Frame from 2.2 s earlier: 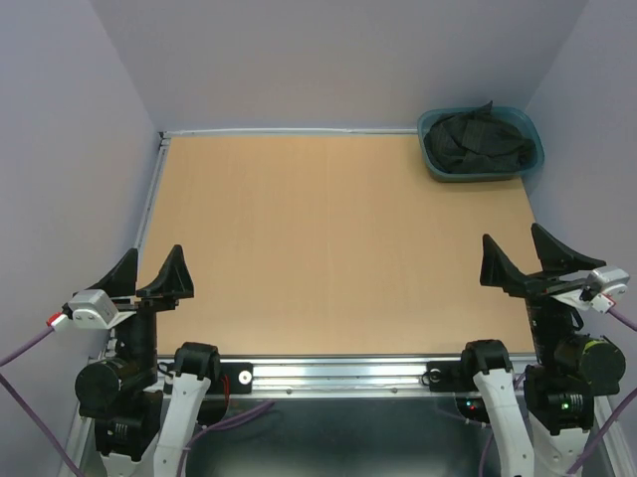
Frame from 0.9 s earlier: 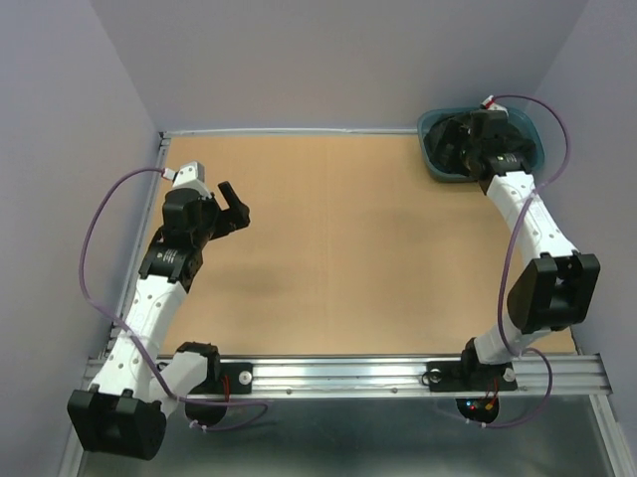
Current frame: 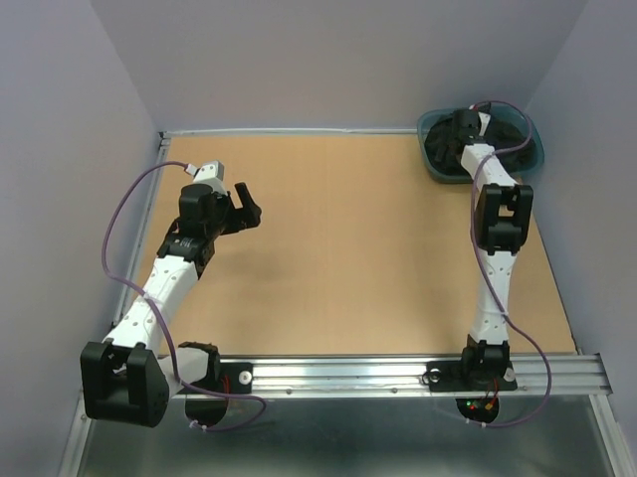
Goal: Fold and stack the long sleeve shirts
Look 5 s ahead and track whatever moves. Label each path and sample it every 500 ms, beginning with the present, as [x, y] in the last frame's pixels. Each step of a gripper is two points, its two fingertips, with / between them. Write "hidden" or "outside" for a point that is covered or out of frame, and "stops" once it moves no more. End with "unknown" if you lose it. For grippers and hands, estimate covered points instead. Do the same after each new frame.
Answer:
dark pinstriped long sleeve shirt: [478, 144] [476, 140] [460, 35] [341, 137] [286, 197] [286, 197] [286, 197] [286, 197] [285, 196] [284, 192] [282, 207]
robot's left gripper: [229, 215]/[259, 209] [230, 215]/[259, 209] [227, 211]/[257, 205] [223, 210]/[253, 205] [227, 232]/[254, 221] [237, 249]/[260, 232] [229, 232]/[247, 213] [228, 231]/[238, 220] [233, 228]/[235, 225] [225, 216]/[225, 216] [225, 205]/[225, 205]
robot's right gripper: [449, 161]/[475, 169] [478, 140]/[478, 140] [488, 10]/[488, 10] [345, 171]/[374, 160] [372, 218]/[401, 213] [362, 241]/[384, 241] [340, 233]/[358, 233] [323, 237]/[333, 237] [314, 234]/[325, 236] [314, 216]/[314, 216] [301, 222]/[301, 222]

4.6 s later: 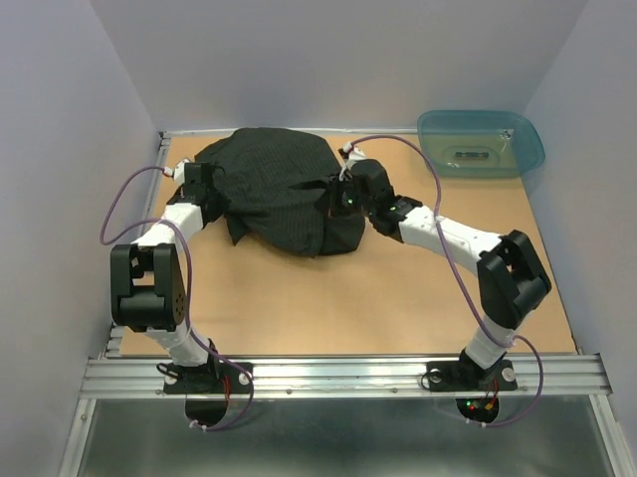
dark pinstriped long sleeve shirt: [283, 190] [282, 211] [282, 220] [282, 220] [282, 220] [280, 212] [279, 205] [279, 205] [279, 206] [283, 211] [287, 216]
robot's left gripper: [223, 208]/[223, 208] [222, 213]/[223, 212] [204, 228]/[226, 213] [246, 270]/[268, 257] [251, 280]/[270, 267] [243, 247]/[257, 238] [227, 259]/[249, 242] [237, 287]/[255, 273] [250, 278]/[250, 278] [233, 209]/[233, 209] [246, 273]/[246, 273]
robot's right gripper: [314, 206]/[314, 206] [299, 252]/[300, 250] [338, 272]/[359, 260] [375, 260]/[400, 268] [365, 253]/[386, 260] [368, 247]/[390, 252] [366, 243]/[387, 247] [358, 234]/[375, 239] [345, 231]/[355, 235] [358, 163]/[359, 163] [380, 227]/[403, 228]

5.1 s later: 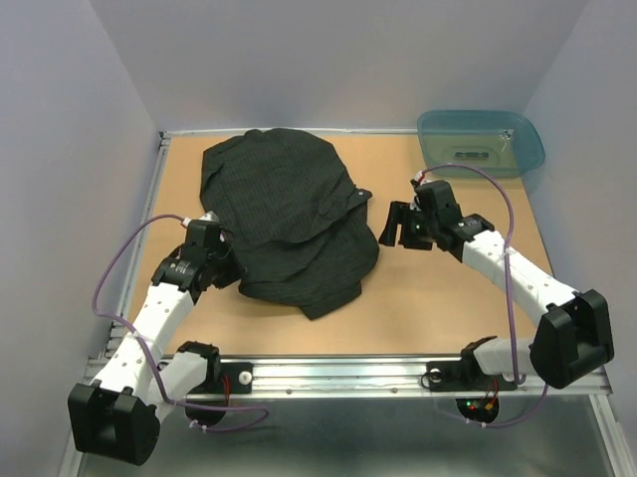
dark pinstriped long sleeve shirt: [288, 217] [286, 217] [284, 219] [283, 219] [295, 192] [290, 214] [287, 226] [286, 227] [297, 212] [294, 225] [299, 225]
robot's left gripper: [246, 273]/[246, 273] [239, 265]/[239, 265] [237, 251]/[237, 251] [236, 249]/[236, 249] [217, 214]/[217, 214] [217, 234]/[217, 234] [218, 240]/[218, 240] [222, 249]/[222, 249] [218, 246]/[218, 246] [226, 250]/[226, 250] [209, 256]/[238, 245]
robot's right gripper: [379, 240]/[401, 242] [378, 238]/[391, 244] [359, 220]/[373, 226] [350, 220]/[353, 221] [352, 131]/[358, 131] [343, 212]/[366, 208] [382, 212]/[402, 215] [373, 219]/[384, 219] [381, 138]/[381, 138] [388, 169]/[416, 163] [304, 255]/[330, 246]

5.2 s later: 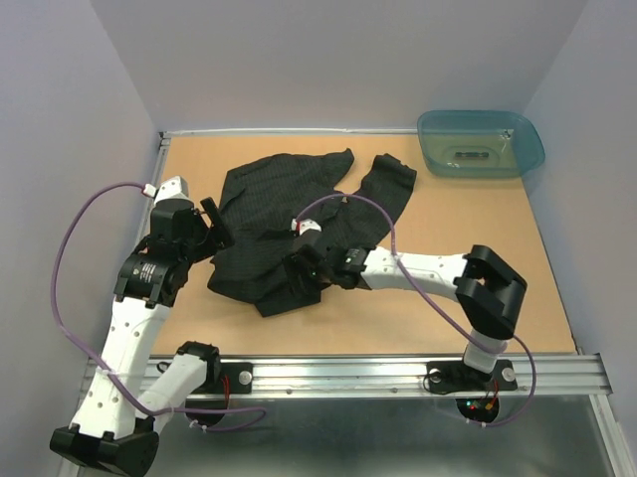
dark pinstriped long sleeve shirt: [301, 225] [302, 230] [326, 233] [329, 234] [329, 234] [327, 234] [324, 234] [315, 234] stops
robot's left gripper: [200, 243]/[230, 230] [200, 231]/[229, 217] [208, 227]/[235, 215] [225, 226]/[248, 220] [241, 208]/[257, 208] [237, 209]/[247, 210] [231, 209]/[231, 209] [182, 250]/[182, 250] [199, 279]/[202, 274] [176, 239]/[195, 221] [208, 220]/[223, 211]
robot's right gripper: [293, 287]/[315, 278] [331, 287]/[348, 281] [414, 241]/[436, 247] [389, 248]/[409, 255] [384, 248]/[403, 255] [383, 250]/[402, 257] [390, 265]/[405, 271] [397, 253]/[412, 260] [416, 222]/[434, 229] [389, 230]/[408, 237] [385, 246]/[397, 253]

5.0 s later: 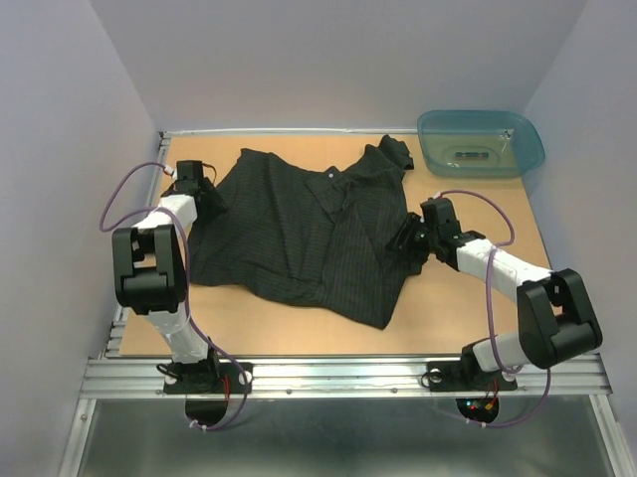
robot's left gripper: [209, 221]/[223, 211] [190, 231]/[203, 220] [185, 266]/[199, 250] [192, 215]/[214, 199] [198, 186]/[219, 174] [207, 178]/[222, 172] [215, 177]/[216, 176] [202, 163]/[202, 163] [166, 166]/[193, 156] [213, 196]/[233, 186] [203, 209]/[220, 197]
robot's right gripper: [385, 247]/[397, 254] [395, 249]/[406, 255] [417, 235]/[431, 244] [400, 229]/[416, 235] [389, 194]/[405, 198] [379, 201]/[394, 204] [377, 201]/[392, 204] [382, 203]/[396, 208] [387, 196]/[403, 201] [371, 196]/[386, 201] [376, 201]/[389, 207]

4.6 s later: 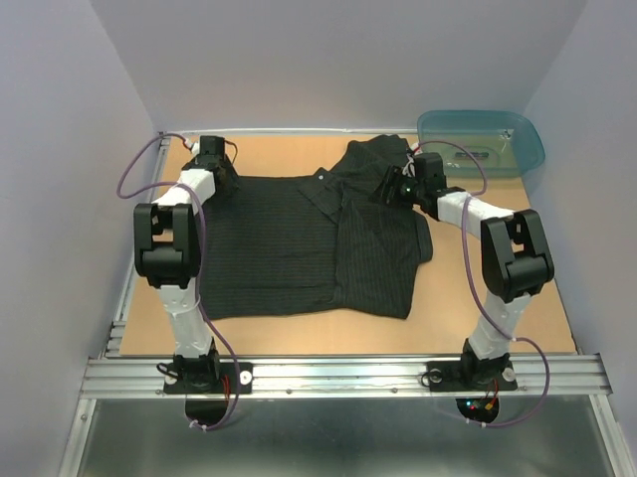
dark pinstriped long sleeve shirt: [305, 240] [304, 234] [304, 231] [304, 231] [304, 231] [304, 231] [304, 232] [304, 232] [303, 229] [301, 211] [301, 211]
robot's left gripper: [214, 200]/[234, 190] [202, 208]/[219, 196] [203, 210]/[226, 195] [220, 240]/[247, 231] [222, 246]/[249, 237] [221, 245]/[248, 237] [220, 245]/[247, 237] [218, 242]/[246, 234] [217, 243]/[243, 233] [210, 229]/[234, 215] [198, 250]/[225, 234]
robot's right gripper: [370, 199]/[385, 203] [377, 199]/[391, 205] [393, 188]/[409, 191] [345, 200]/[361, 198] [332, 187]/[349, 184] [351, 184]/[351, 184] [376, 250]/[381, 249] [398, 251]/[416, 254] [402, 238]/[416, 242] [388, 206]/[409, 209] [361, 225]/[387, 215]

